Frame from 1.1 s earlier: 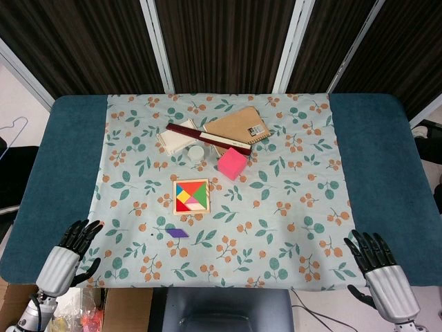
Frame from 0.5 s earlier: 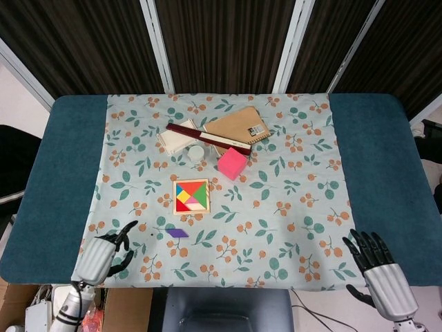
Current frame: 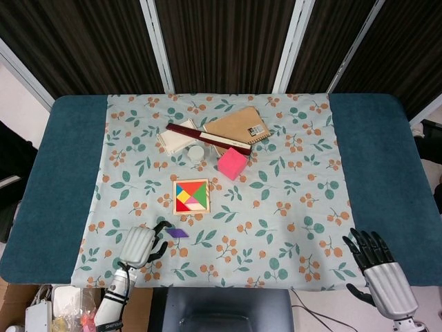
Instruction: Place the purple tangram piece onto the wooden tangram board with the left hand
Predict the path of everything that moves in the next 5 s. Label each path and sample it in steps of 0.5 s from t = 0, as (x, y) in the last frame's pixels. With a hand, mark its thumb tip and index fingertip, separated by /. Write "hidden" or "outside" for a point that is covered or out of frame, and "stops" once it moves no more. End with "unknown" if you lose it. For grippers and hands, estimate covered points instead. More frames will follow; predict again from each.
purple parallelogram tangram piece: (177, 233) (177, 233) (179, 232) (185, 225) (197, 211) (208, 203) (206, 203) (201, 202) (198, 204) stops
left robot hand: (166, 243)/(171, 225) (172, 239)/(175, 225) (173, 236)/(174, 228) (178, 230)/(179, 222) (190, 216)/(192, 208) (200, 207)/(203, 199) (199, 206)/(202, 198) (194, 204)/(197, 196) (191, 206)/(195, 198) stops
right robot hand: (347, 284)/(343, 237) (349, 285)/(345, 237) (349, 285)/(345, 237) (350, 286)/(347, 238) (353, 285)/(352, 236) (357, 282)/(357, 233) stops

